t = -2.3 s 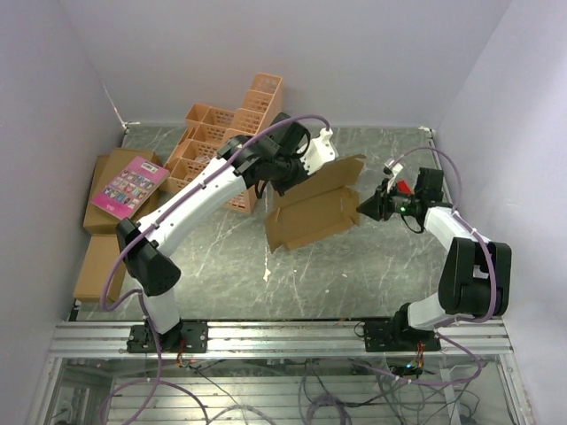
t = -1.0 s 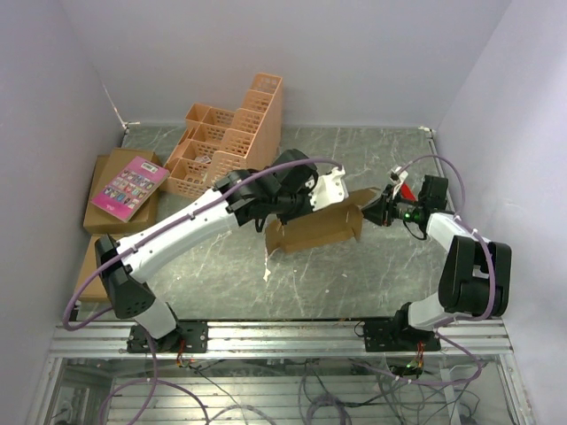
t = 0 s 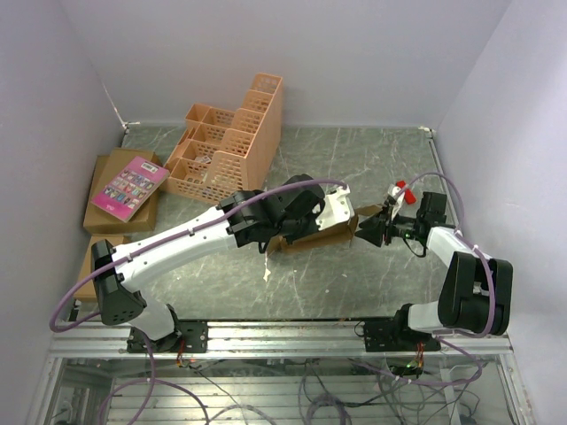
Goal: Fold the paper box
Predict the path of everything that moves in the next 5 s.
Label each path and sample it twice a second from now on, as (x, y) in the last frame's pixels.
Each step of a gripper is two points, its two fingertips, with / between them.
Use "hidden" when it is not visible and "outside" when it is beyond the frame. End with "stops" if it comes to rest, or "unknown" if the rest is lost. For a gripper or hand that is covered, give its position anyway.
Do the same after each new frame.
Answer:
brown cardboard box: (318, 228) (319, 228) (321, 227) (319, 226) (318, 226) (317, 225) (316, 225) (315, 223) (315, 220) (319, 213) (329, 225)
robot's left gripper: (306, 226)/(306, 226) (307, 229)/(307, 229) (307, 224)/(307, 224) (310, 221)/(310, 221) (310, 221)/(310, 221) (310, 222)/(310, 222) (310, 223)/(310, 223) (310, 222)/(310, 222) (305, 218)/(305, 218) (301, 202)/(304, 206) (279, 191)/(294, 203)
robot's right gripper: (355, 232)/(359, 225) (359, 231)/(362, 224) (359, 227)/(362, 221) (357, 224)/(359, 217) (357, 217)/(359, 212) (354, 220)/(356, 212) (350, 224)/(352, 216) (348, 217)/(349, 212) (348, 212)/(349, 209) (349, 205)/(350, 203) (361, 212)/(362, 211)

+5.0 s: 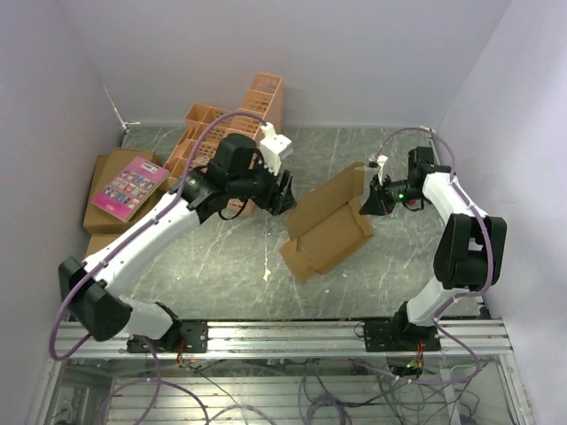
brown cardboard box: (329, 224) (337, 234) (337, 237) (337, 240) (339, 243) (340, 245) (338, 245) (337, 244) (338, 245) stops
robot's left gripper: (281, 192)/(296, 204) (251, 207)/(270, 216) (252, 224)/(268, 229) (252, 230)/(267, 233) (257, 239)/(272, 242) (266, 254)/(283, 256) (278, 248)/(295, 250) (297, 243)/(307, 244) (310, 240)/(310, 240) stops
robot's right gripper: (360, 212)/(361, 211) (372, 227)/(373, 225) (372, 233)/(374, 232) (372, 236)/(373, 235) (377, 239)/(378, 238) (377, 238)/(378, 238) (373, 239)/(374, 238) (371, 239)/(372, 238) (373, 239)/(374, 238) (376, 242)/(377, 242) (376, 243)/(380, 240)

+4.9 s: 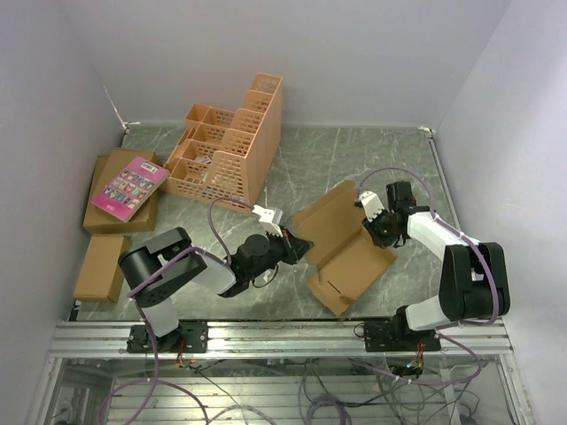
brown cardboard box: (341, 248) (340, 246) (339, 247) (340, 247) (341, 246) (338, 237) (333, 228) (328, 228) (328, 227) (326, 224) (329, 221)
robot's left gripper: (313, 242)/(313, 242) (312, 241)/(312, 241) (311, 242)/(311, 242) (310, 242)/(310, 242) (313, 240)/(313, 240) (314, 236)/(314, 236) (310, 216)/(310, 216) (305, 212)/(305, 212) (308, 211)/(308, 211) (305, 206)/(305, 209) (257, 196)/(262, 200)
robot's right gripper: (376, 243)/(379, 240) (376, 244)/(382, 239) (378, 250)/(384, 243) (377, 250)/(381, 246) (378, 250)/(382, 245) (375, 237)/(385, 227) (378, 206)/(391, 191) (373, 206)/(383, 191) (368, 200)/(370, 193) (367, 204)/(367, 203) (372, 205)/(372, 204)

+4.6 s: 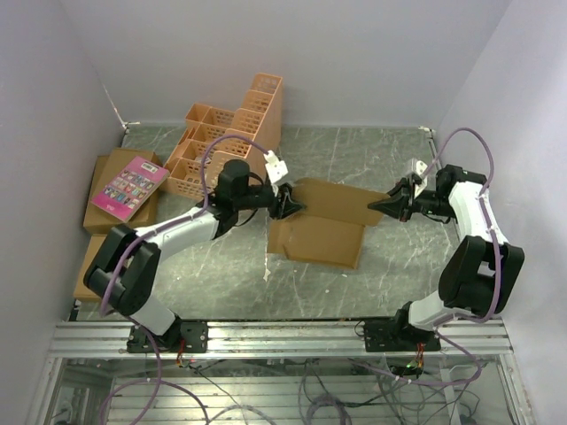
brown cardboard box: (325, 223) (330, 220) (330, 219) (331, 219) (333, 217) (336, 214) (336, 218) stops
robot's left gripper: (301, 197)/(305, 207) (255, 205)/(256, 206) (281, 205)/(281, 205) (292, 209)/(292, 209) (300, 213)/(300, 213) (308, 208)/(308, 208) (313, 203)/(313, 203) (286, 219)/(287, 219) (279, 244)/(279, 244) (292, 235)/(292, 235) (303, 237)/(303, 237)

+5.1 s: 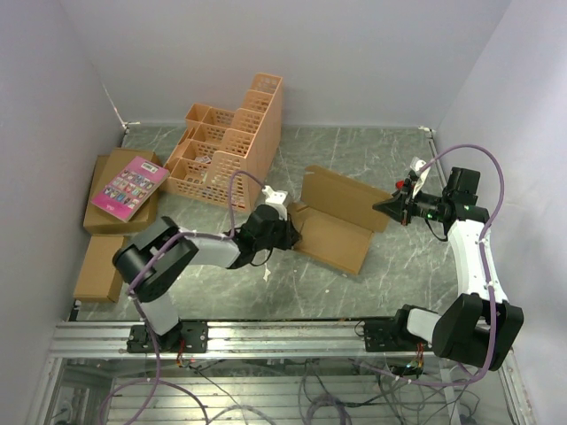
brown cardboard box: (337, 220) (334, 222) (332, 224) (332, 224) (330, 223) (331, 224) (331, 226) (333, 229) stops
robot's left gripper: (300, 235)/(300, 235) (258, 214)/(273, 217) (275, 219)/(286, 225) (285, 223)/(285, 223) (290, 228)/(290, 228) (293, 228)/(299, 231) (291, 226)/(301, 230) (301, 228)/(307, 230) (303, 233)/(303, 233) (297, 236)/(297, 236) (294, 237)/(297, 237)
robot's right gripper: (374, 205)/(374, 204) (372, 208)/(373, 207) (371, 210)/(372, 209) (371, 210)/(372, 209) (369, 209)/(369, 208) (365, 209)/(365, 209) stops

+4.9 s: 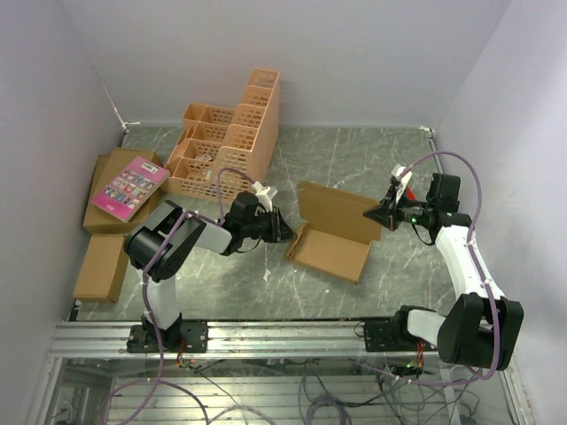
brown cardboard box: (334, 232) (334, 232) (334, 232) (334, 232) (335, 233) (335, 233) (335, 232) (330, 219) (326, 210) (322, 214) (317, 218)
robot's left gripper: (295, 237)/(297, 237) (293, 234)/(296, 234) (291, 237)/(291, 237) (291, 239)/(295, 240) (293, 242)/(299, 243) (298, 243)/(304, 244) (300, 243)/(305, 244) (300, 239)/(300, 239) (292, 214)/(292, 214) (288, 215)/(288, 215) (285, 227)/(285, 227)
robot's right gripper: (363, 213)/(364, 212) (363, 213)/(364, 212) (363, 213)/(363, 212) (363, 213)/(363, 212) (363, 213)/(363, 212) (362, 213)/(362, 212) (361, 213)/(362, 212) (359, 211)/(360, 210) (353, 187)/(353, 186) (350, 190)/(350, 189) (345, 202)/(345, 201)

